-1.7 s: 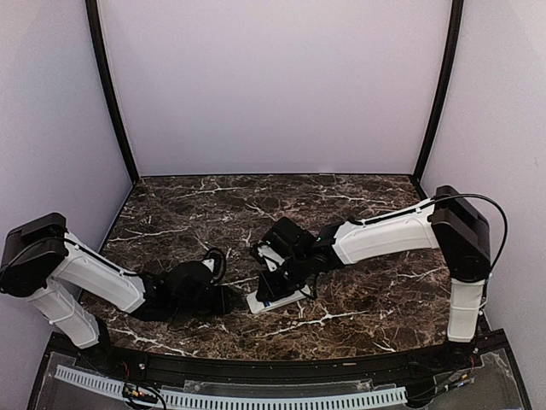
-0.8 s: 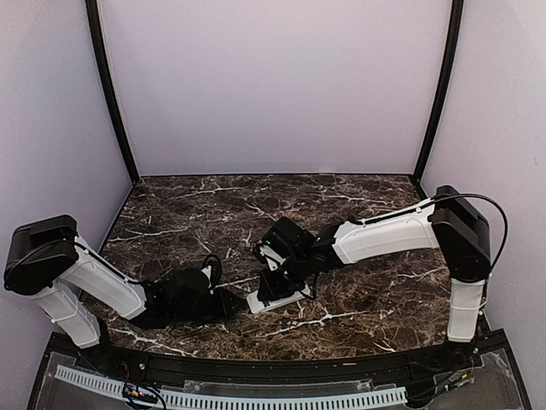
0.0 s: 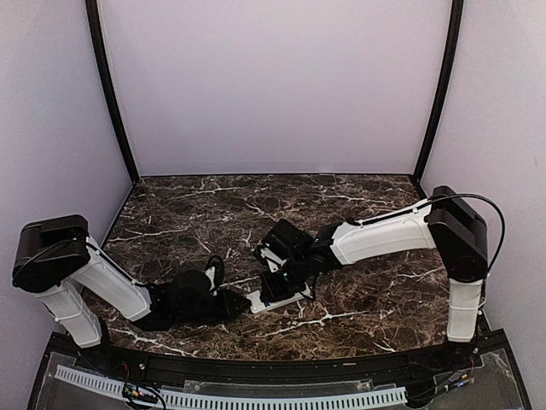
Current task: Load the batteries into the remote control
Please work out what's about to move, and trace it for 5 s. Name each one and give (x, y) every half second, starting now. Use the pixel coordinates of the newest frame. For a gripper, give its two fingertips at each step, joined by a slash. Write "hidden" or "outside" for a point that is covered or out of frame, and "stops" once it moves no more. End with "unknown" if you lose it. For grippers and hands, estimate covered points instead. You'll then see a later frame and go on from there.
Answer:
robot's left gripper: (245, 307)/(250, 305) (250, 308)/(253, 306) (251, 307)/(254, 306) (251, 307)/(255, 306) (249, 308)/(254, 306) (247, 308)/(251, 306) (245, 308)/(250, 306) (245, 308)/(250, 306) (240, 304)/(249, 303) (232, 289)/(239, 295) (241, 307)/(245, 311)

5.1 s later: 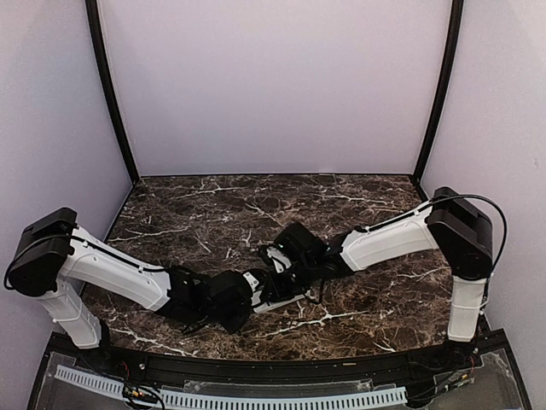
robot's left gripper: (241, 306)/(245, 310) (246, 304)/(250, 308) (248, 304)/(251, 307) (248, 304)/(252, 307) (248, 304)/(252, 307) (248, 304)/(252, 307) (248, 303)/(252, 306) (250, 301)/(253, 305) (242, 295)/(249, 304) (265, 272)/(280, 304) (274, 281)/(286, 305)
robot's right gripper: (263, 298)/(263, 298) (264, 298)/(264, 298) (265, 297)/(265, 297) (266, 296)/(266, 296) (278, 276)/(278, 276) (329, 279)/(329, 279) (316, 280)/(316, 280) (306, 285)/(306, 285) (319, 286)/(322, 285) (307, 270)/(340, 261) (314, 265)/(346, 257)

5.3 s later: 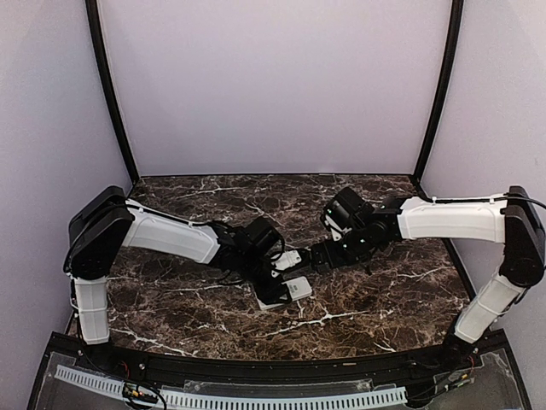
white remote control: (284, 293) (284, 293) (282, 292) (287, 261) (300, 222) (306, 229) (306, 222) (359, 257) (361, 273) stops
robot's left gripper: (282, 286)/(289, 301) (281, 285)/(290, 306) (280, 287)/(286, 303) (286, 239)/(294, 259) (300, 218)/(305, 245) (305, 218)/(309, 246) (288, 203)/(305, 247) (253, 193)/(283, 226) (243, 205)/(273, 236) (242, 204)/(272, 235) (231, 201)/(262, 227)
robot's right gripper: (314, 265)/(345, 257) (321, 251)/(353, 244) (321, 249)/(352, 241) (352, 221)/(363, 196) (327, 249)/(316, 210) (313, 233)/(306, 206) (304, 212)/(307, 198) (350, 241)/(368, 241) (348, 264)/(365, 261) (352, 264)/(369, 262) (348, 260)/(379, 258)

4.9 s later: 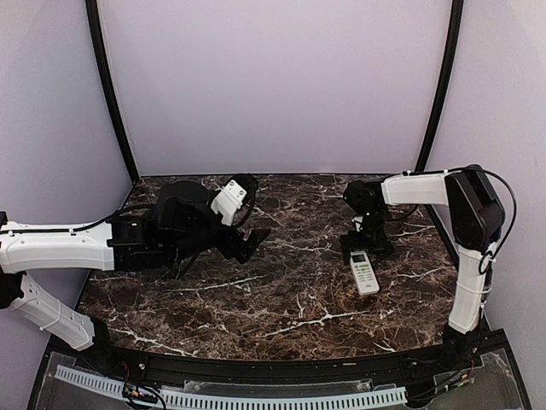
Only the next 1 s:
robot's left gripper: (237, 202)/(267, 231) (145, 191)/(180, 191) (111, 213)/(145, 204)
robot's right gripper: (347, 262)/(378, 259) (385, 206)/(411, 217) (404, 214)/(427, 225)

